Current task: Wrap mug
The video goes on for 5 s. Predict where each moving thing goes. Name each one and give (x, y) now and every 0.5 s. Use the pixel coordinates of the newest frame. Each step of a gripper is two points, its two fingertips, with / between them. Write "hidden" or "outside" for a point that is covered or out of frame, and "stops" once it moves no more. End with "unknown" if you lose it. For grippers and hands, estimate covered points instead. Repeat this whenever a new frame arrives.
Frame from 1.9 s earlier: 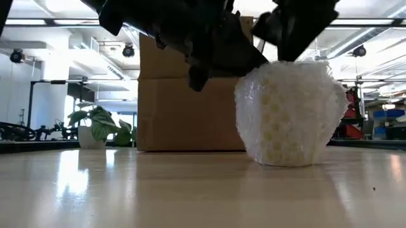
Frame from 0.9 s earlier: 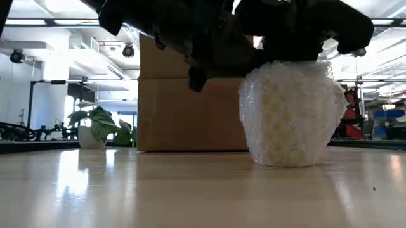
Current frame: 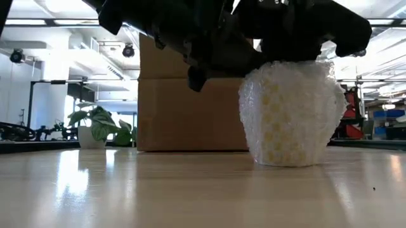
yellow checkered mug: (291, 117) (291, 117) (292, 117) (291, 116) (290, 116) (289, 116) (288, 116) (288, 116) (298, 115) stops
clear bubble wrap: (291, 112) (291, 111) (295, 110) (291, 110) (289, 110) (288, 111) (288, 112) (288, 112) (297, 112) stops
left gripper: (273, 72)/(271, 73) (272, 71)/(270, 72) (272, 73)/(270, 74) (272, 72)/(270, 73) (272, 72)/(270, 73) (273, 72)/(271, 73) (257, 71)/(254, 72) (237, 85)/(233, 86) (249, 91)/(247, 92) (252, 90)/(249, 92) (256, 82)/(253, 83)
right gripper: (287, 117)/(284, 115) (282, 58)/(279, 55) (292, 94)/(288, 92) (282, 69)/(278, 67) (277, 66)/(274, 64) (284, 95)/(280, 94) (291, 113)/(287, 111) (292, 113)/(288, 111) (296, 105)/(292, 103) (296, 107)/(292, 105) (296, 110)/(293, 109)

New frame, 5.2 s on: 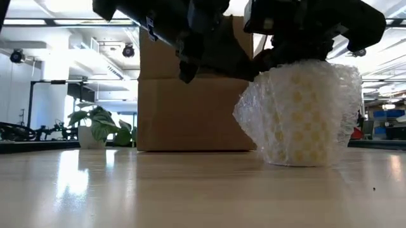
yellow checkered mug: (301, 116) (300, 116) (299, 115) (298, 114) (300, 115) (300, 115) (300, 115) (300, 115) (286, 70) (248, 2) (211, 1)
clear bubble wrap: (300, 111) (297, 111) (295, 111) (293, 111) (295, 112) (296, 112) (296, 112) (295, 113) (282, 70) (247, 3) (212, 1)
left gripper: (258, 78)/(255, 79) (265, 69)/(262, 71) (264, 75)/(260, 76) (262, 75)/(259, 76) (267, 74)/(264, 76) (268, 73)/(265, 75) (268, 73)/(265, 75) (267, 71)/(263, 72) (227, 40)/(220, 46) (170, 3)/(149, 16) (166, 10)/(128, 24)
right gripper: (297, 111)/(293, 110) (294, 103)/(290, 101) (290, 93)/(286, 92) (289, 102)/(285, 101) (291, 107)/(288, 106) (293, 89)/(289, 88) (302, 43)/(290, 38) (319, 91)/(288, 78) (311, 115)/(285, 98) outside outside

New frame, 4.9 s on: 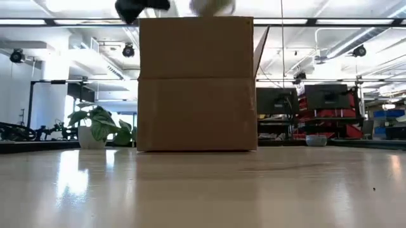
left gripper: (167, 8)/(129, 22) (162, 18)/(124, 31) (163, 17)/(124, 31) (164, 16)/(126, 30) (159, 13)/(122, 27) (131, 8)/(101, 28) (119, 31)/(90, 60) (114, 38)/(88, 71) (110, 45)/(85, 80) (101, 51)/(80, 87) (101, 55)/(79, 89)
right gripper: outside (213, 72)/(200, 70) (202, 91)/(193, 89) (209, 56)/(213, 57) (221, 25)/(236, 28) (251, 14)/(272, 23) (273, 33)/(297, 51) (295, 56)/(321, 76) (310, 60)/(336, 88) (313, 60)/(340, 92) (311, 65)/(341, 93)

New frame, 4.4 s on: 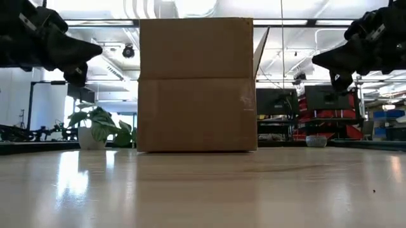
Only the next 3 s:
left gripper: (101, 50)/(80, 86) (101, 54)/(79, 88) (101, 59)/(78, 91) (101, 64)/(77, 94) (103, 75)/(77, 100) (103, 84)/(77, 104) (103, 88)/(77, 106)
right gripper: (313, 60)/(339, 91) (312, 64)/(341, 93) (310, 69)/(342, 95) (310, 73)/(343, 96) stops

